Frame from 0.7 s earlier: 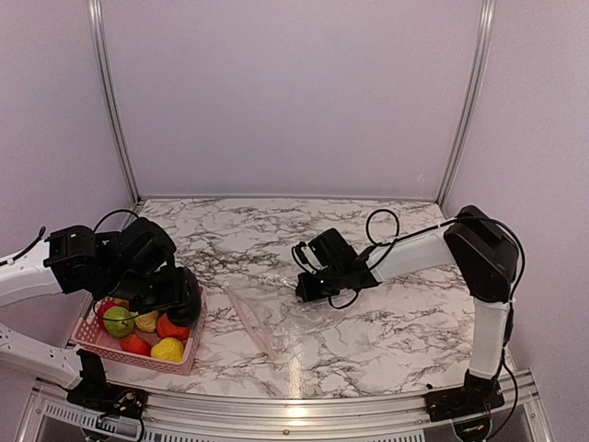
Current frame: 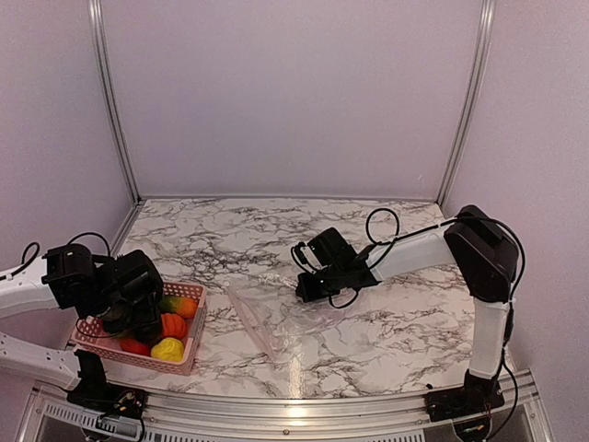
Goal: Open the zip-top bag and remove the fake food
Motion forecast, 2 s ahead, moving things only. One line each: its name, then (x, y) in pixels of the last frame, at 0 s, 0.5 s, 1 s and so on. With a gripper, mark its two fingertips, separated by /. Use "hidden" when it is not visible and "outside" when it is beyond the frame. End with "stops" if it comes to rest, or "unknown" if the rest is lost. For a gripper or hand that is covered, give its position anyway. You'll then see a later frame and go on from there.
robot's left gripper: (130, 319)/(156, 311) (125, 312)/(159, 302) (149, 280)/(189, 271) (222, 251)/(259, 246) (232, 220)/(267, 213)
robot's right gripper: (297, 292)/(300, 292) (298, 286)/(302, 285) (301, 267)/(311, 265) (309, 232)/(343, 231) (341, 188)/(378, 195)

